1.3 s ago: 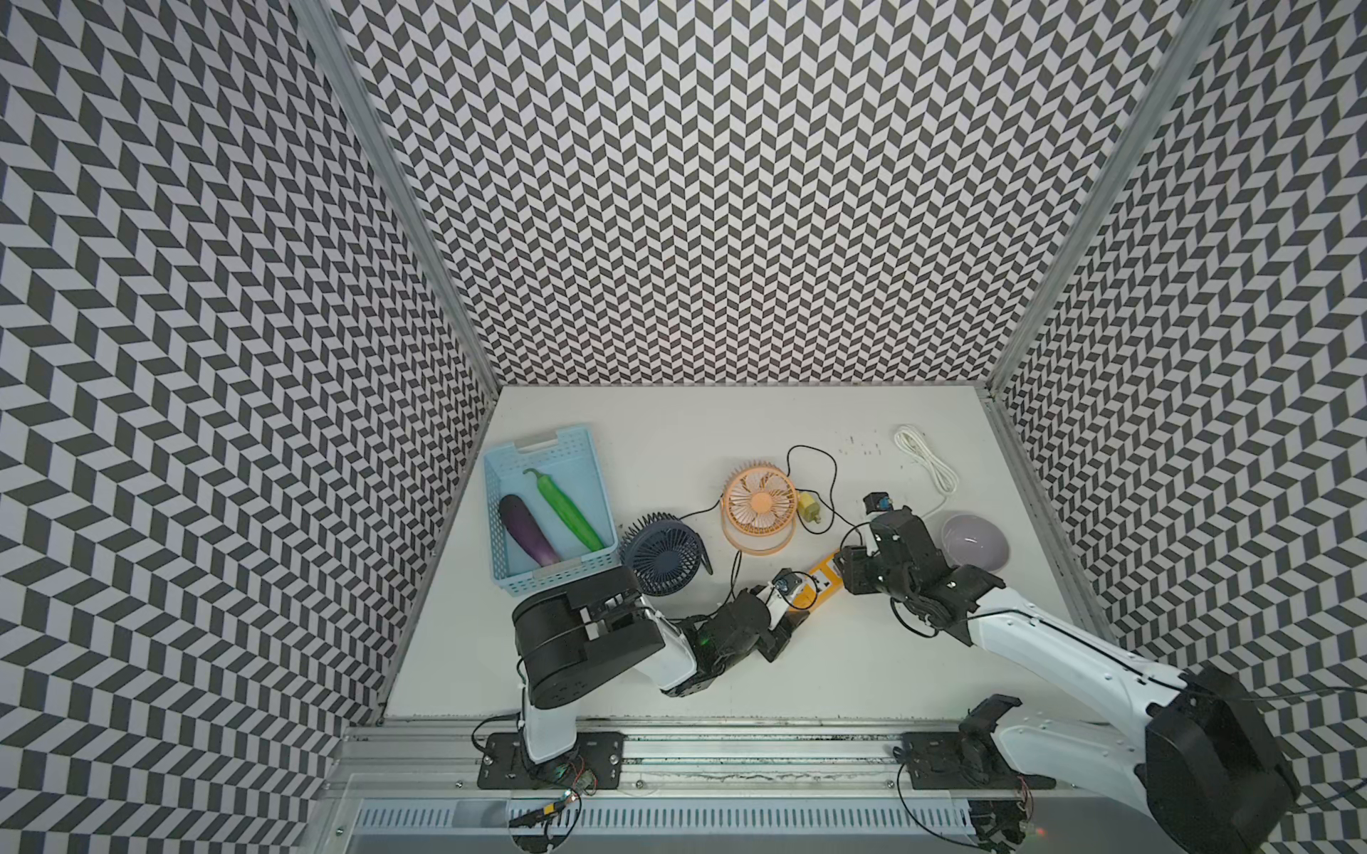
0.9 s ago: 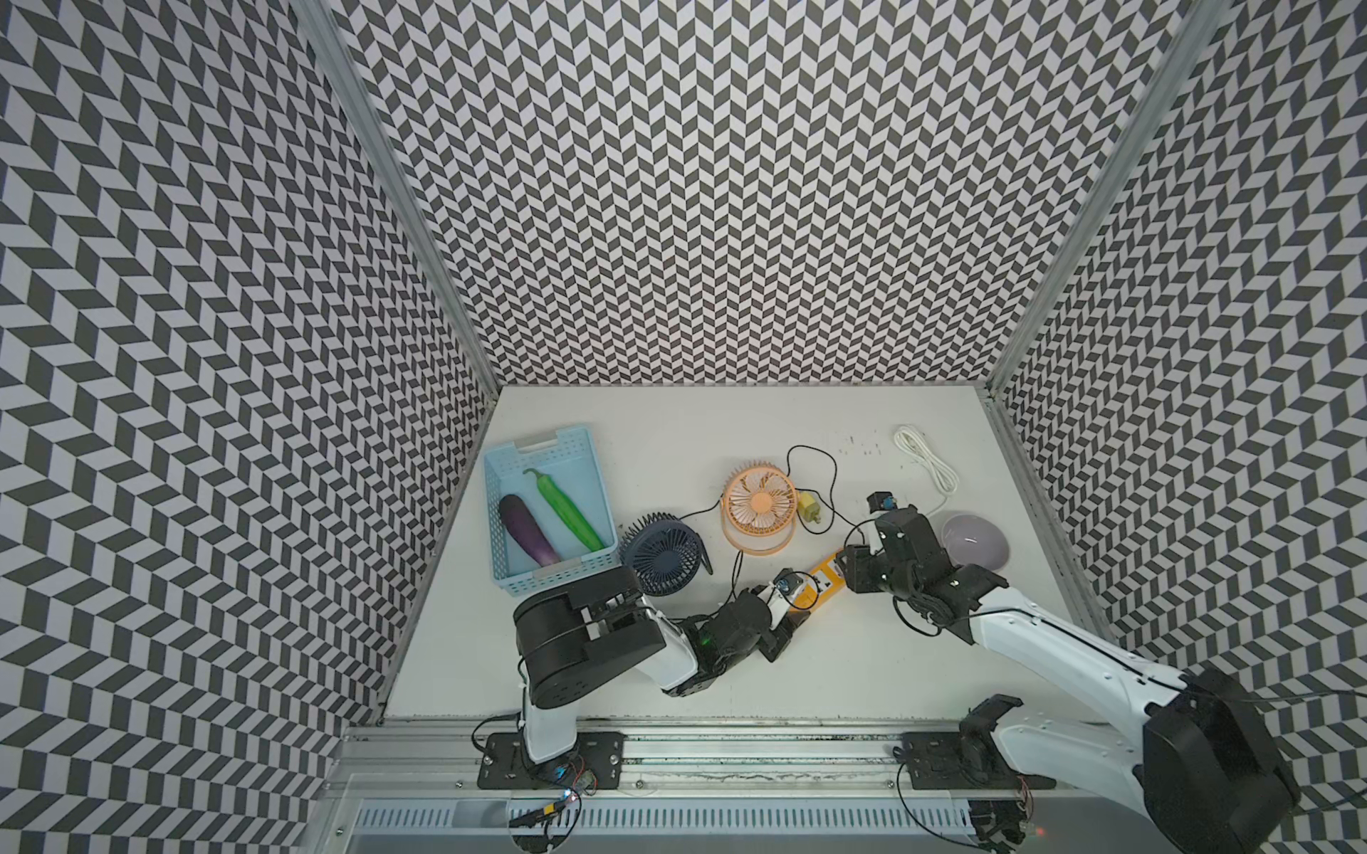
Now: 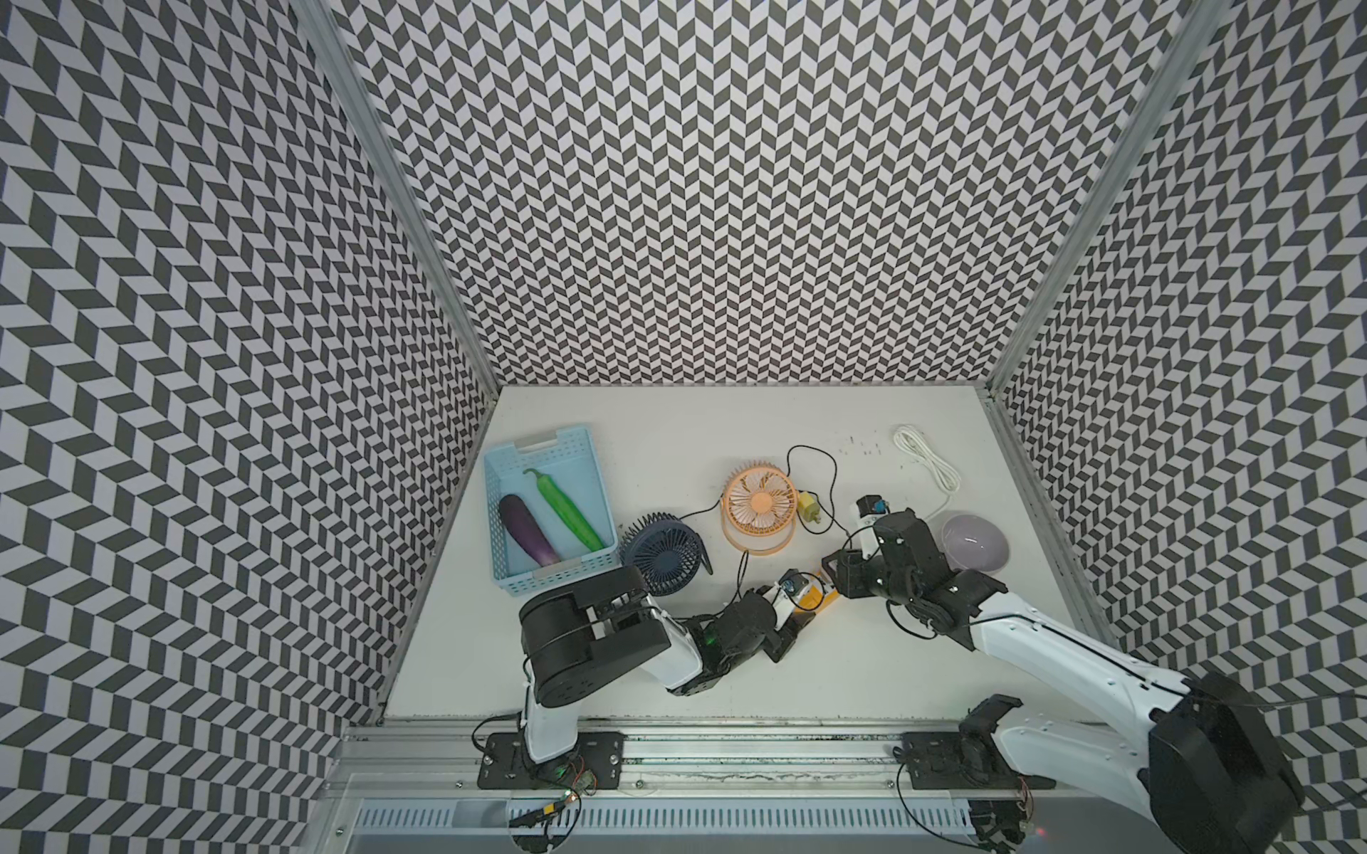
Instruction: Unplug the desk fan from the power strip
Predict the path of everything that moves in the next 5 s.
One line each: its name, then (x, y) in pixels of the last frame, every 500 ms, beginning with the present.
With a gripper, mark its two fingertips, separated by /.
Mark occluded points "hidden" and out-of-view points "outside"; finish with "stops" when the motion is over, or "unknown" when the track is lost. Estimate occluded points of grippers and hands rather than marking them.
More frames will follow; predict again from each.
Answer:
left gripper: (784, 596)/(807, 619) (786, 596)/(809, 619) (790, 598)/(813, 621) (790, 598)/(814, 621) (790, 598)/(814, 621) (790, 598)/(814, 621) (789, 598)/(814, 622) (782, 589)/(817, 623) (769, 540)/(821, 572) (684, 490)/(751, 507) (489, 450)/(568, 433)
right gripper: (831, 576)/(827, 557) (833, 531)/(830, 513) (841, 501)/(839, 482) (850, 500)/(845, 482) (858, 504)/(852, 487) (861, 507)/(850, 487) (879, 502)/(864, 478) (886, 523)/(871, 500) (895, 490)/(881, 459) (906, 473)/(901, 437) (916, 489)/(931, 453)

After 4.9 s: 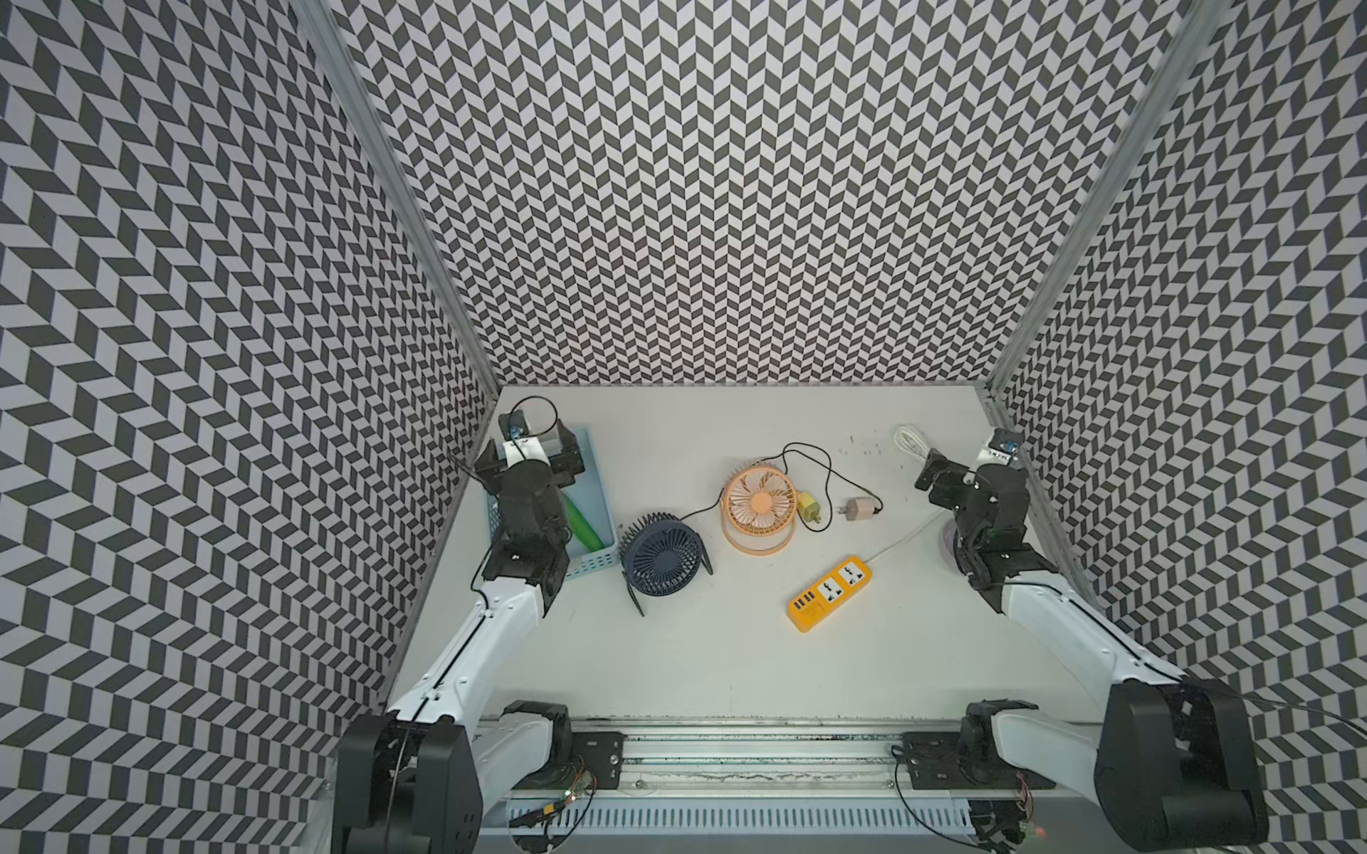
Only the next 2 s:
left gripper: (487, 444)/(564, 427) (502, 485)/(591, 470) (510, 501)/(604, 486) stops
right gripper: (916, 487)/(931, 450) (912, 505)/(931, 469) (906, 519)/(926, 480) stops

